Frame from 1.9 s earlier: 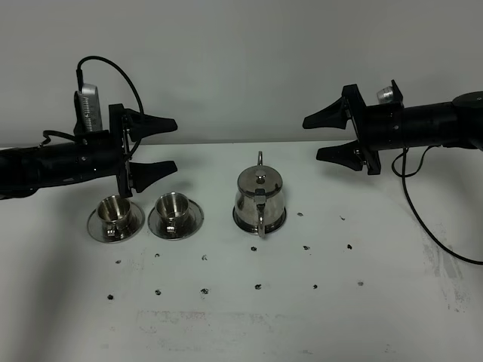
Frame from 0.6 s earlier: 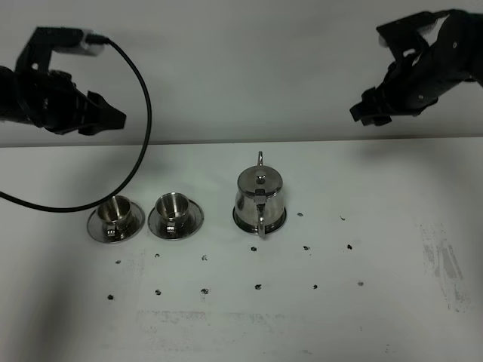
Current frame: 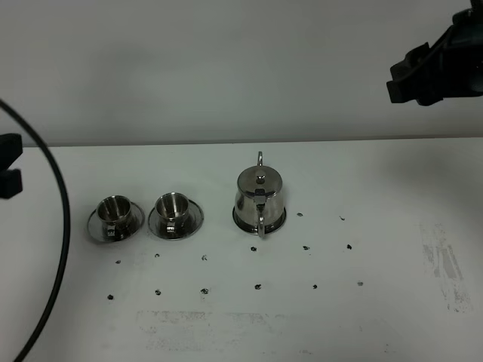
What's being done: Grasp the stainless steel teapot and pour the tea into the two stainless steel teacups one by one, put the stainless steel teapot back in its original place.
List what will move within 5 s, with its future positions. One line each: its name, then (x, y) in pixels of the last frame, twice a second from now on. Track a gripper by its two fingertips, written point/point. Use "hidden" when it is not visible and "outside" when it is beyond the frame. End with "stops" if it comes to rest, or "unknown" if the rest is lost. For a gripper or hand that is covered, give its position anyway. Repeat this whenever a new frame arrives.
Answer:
right gripper: (409, 55)/(401, 81) (385, 117)/(376, 142) (330, 161)/(322, 186) (309, 194)/(300, 211) (293, 200)/(282, 214) (298, 184)/(285, 195) (294, 177)/(272, 185) (283, 189)/(250, 195) (279, 206)/(245, 214) (281, 212)/(250, 219) (296, 209)/(266, 217)

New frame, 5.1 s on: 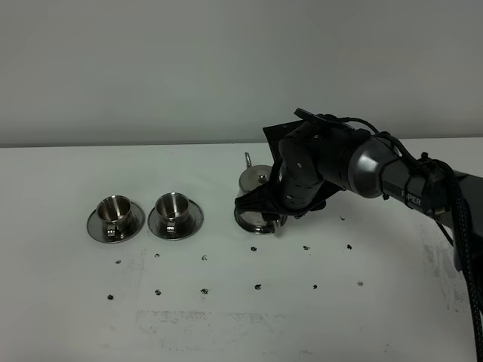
right gripper: (299, 209)/(269, 216) (307, 211)/(280, 222) (302, 194)/(275, 207) (296, 178)/(270, 193) (293, 181)/(267, 196) (291, 190)/(266, 204) (291, 198)/(266, 213) (290, 202)/(271, 215) (285, 206)/(277, 213) (280, 206)/(275, 211) (279, 205)/(273, 209)

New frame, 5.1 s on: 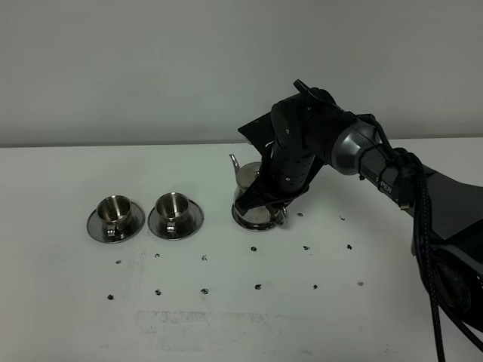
stainless steel teapot: (258, 193) (242, 162) (223, 162) (202, 185) (203, 189) (210, 189) (220, 189) (222, 190) (224, 187) (226, 182) (228, 179)
right gripper: (278, 204)/(273, 209) (264, 175)/(259, 180) (249, 172)/(244, 177) (235, 191)/(230, 196) (235, 189)/(231, 194) (242, 185)/(240, 190) (251, 181)/(250, 187) (251, 179)/(250, 185) (253, 174)/(252, 180) (254, 168)/(254, 174) (254, 164)/(255, 170)

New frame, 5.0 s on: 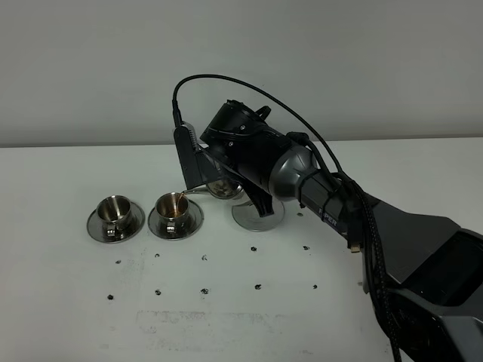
stainless steel teapot: (228, 179) (226, 178) (224, 174) (223, 172) (225, 168) (222, 168) (219, 171) (216, 176) (214, 168) (204, 137) (184, 169)
right gripper: (254, 164)/(255, 170) (252, 162)/(253, 168) (250, 157)/(251, 163) (249, 154)/(249, 160) (250, 151)/(251, 157) (247, 151)/(248, 157) (244, 155)/(245, 161) (242, 160)/(243, 166) (242, 155)/(242, 161) (238, 137)/(235, 142) (215, 178)/(210, 183)

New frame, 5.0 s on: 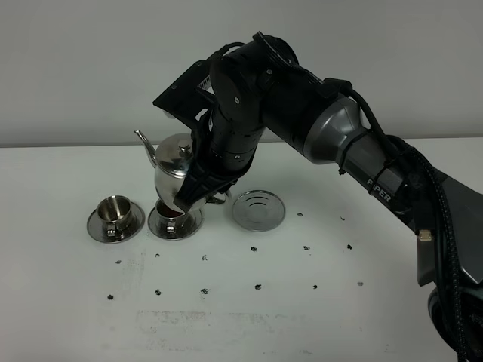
stainless steel teapot: (182, 172) (204, 200) (220, 239) (209, 218) (199, 197) (188, 183) (178, 177) (170, 169) (168, 155) (163, 161) (160, 157)
right gripper: (213, 182)/(208, 186) (234, 211)/(229, 216) (247, 250)/(241, 255) (239, 225)/(234, 230) (230, 200)/(226, 205) (221, 182)/(218, 187) (212, 172)/(209, 178) (203, 161)/(202, 167) (200, 146)/(199, 152) (194, 149)/(195, 155) (190, 144)/(191, 150)

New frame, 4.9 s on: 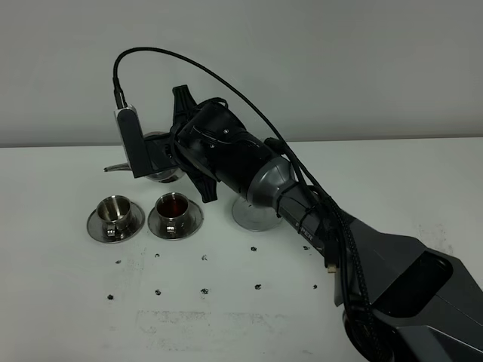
stainless steel teapot: (160, 157) (159, 158) (157, 157) (156, 157) (157, 162) (157, 167) (157, 163) (155, 161) (156, 159) stops
right gripper: (190, 144)/(191, 150) (189, 144)/(190, 150) (187, 143)/(189, 148) (185, 143)/(188, 148) (184, 147)/(186, 152) (183, 151)/(185, 156) (182, 148)/(185, 154) (181, 147)/(183, 153) stops

